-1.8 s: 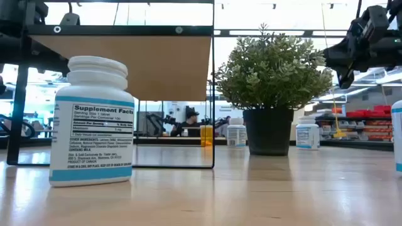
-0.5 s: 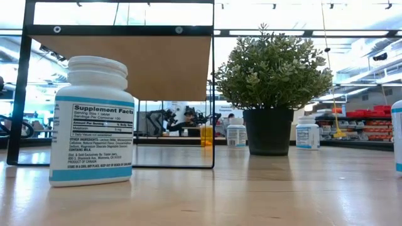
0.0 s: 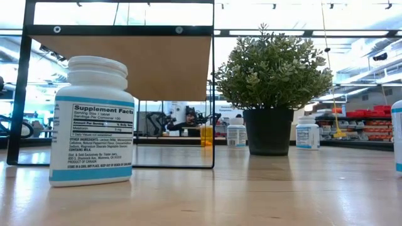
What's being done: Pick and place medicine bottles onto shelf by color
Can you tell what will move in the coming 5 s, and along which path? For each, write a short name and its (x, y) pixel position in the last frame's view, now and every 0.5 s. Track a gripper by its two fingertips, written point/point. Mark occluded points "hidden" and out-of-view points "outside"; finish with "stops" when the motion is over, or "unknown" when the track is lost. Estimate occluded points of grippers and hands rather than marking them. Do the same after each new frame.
robot's right gripper: outside (289, 50)/(293, 51) (295, 93)/(311, 96) (295, 109)/(309, 110) (298, 117)/(314, 118) (295, 118)/(311, 119) (304, 125)/(321, 125) (300, 125)/(315, 125) (308, 123)/(319, 123) (271, 73)/(280, 77) (222, 27)/(231, 38)

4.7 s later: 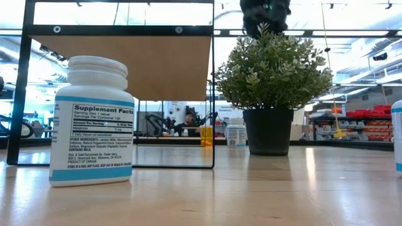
white medicine bottle with blue stripes: hidden hidden hidden (194, 27) (184, 20) (175, 13) (171, 10) (165, 7) (153, 1) hidden hidden
robot's left gripper: outside outside outside (133, 2)/outside (158, 19)/outside (176, 26)/outside (175, 21)/(174, 4) (168, 16)/(167, 0) outside outside outside
robot's right gripper: (256, 53)/(264, 60) (211, 27)/(221, 38) (199, 24)/(211, 37) (186, 18)/(198, 32) (184, 1)/(190, 17) outside/(188, 14) outside/(188, 14) outside/(184, 10) outside outside outside

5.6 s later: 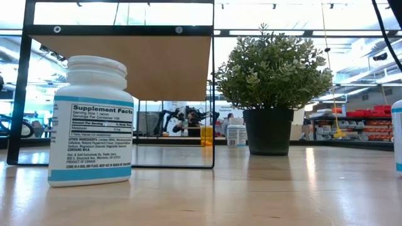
white medicine bottle with blue stripes: hidden hidden hidden hidden (175, 5) (174, 10) (172, 13) stops
robot's left gripper: outside outside outside outside outside outside outside (69, 7)/outside outside outside outside
robot's right gripper: outside outside outside outside outside/(187, 3) (173, 2)/(186, 19) outside/(187, 17) outside outside outside outside

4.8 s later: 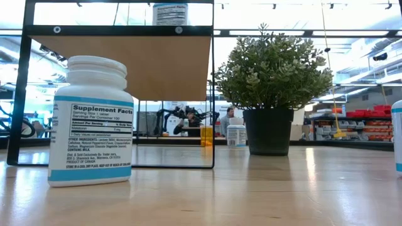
white medicine bottle with blue stripes: (170, 13) (170, 13) (171, 13) (171, 13) (170, 12) (137, 9) (112, 9) (104, 12) (99, 8) (100, 11) (101, 15)
robot's left gripper: outside (190, 10)/outside (195, 30)/(184, 2) (191, 34)/(184, 9) (174, 42)/(169, 30) (142, 40)/(133, 25) (110, 44)/(99, 33) (100, 44)/(88, 32) (93, 46)/(77, 32) (106, 47)/(93, 33) (102, 40)/(88, 22)

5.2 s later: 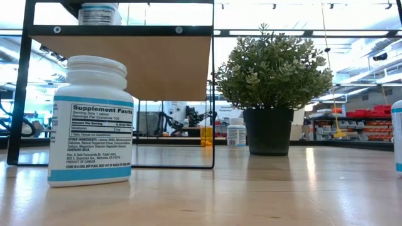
white medicine bottle with blue stripes: (93, 122) (93, 122) (93, 122) (93, 122) (93, 122) (93, 122) (93, 122) (93, 122) (93, 122) (94, 122) (101, 122)
robot's left gripper: (95, 29)/(82, 7) outside outside outside outside outside outside (148, 47)/(74, 45) (147, 53)/(63, 41) (146, 90)/(73, 87) (145, 92)/(91, 90)

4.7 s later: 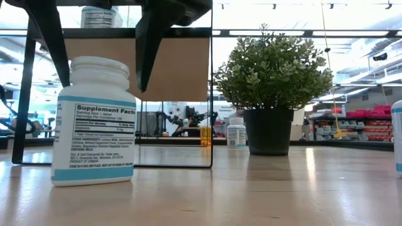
white medicine bottle with blue stripes: (102, 18) (102, 17) (101, 9) (112, 17) (120, 23) stops
white medicine bottle with blue stripes: (95, 122) (106, 120) (111, 89) hidden hidden hidden (179, 13) (142, 26) (136, 36) (134, 46) (135, 47)
wooden shelf with black metal frame: (115, 83) (115, 82) (115, 74) (121, 81) (125, 86) stops
robot's left gripper: (150, 92)/(84, 90) (142, 92)/(95, 90) (157, 50)/(114, 42) outside outside outside (174, 10)/(172, 4) (134, 32)/(129, 25) (135, 36)/(129, 28) (131, 48)/(124, 40) (137, 45)/(128, 34)

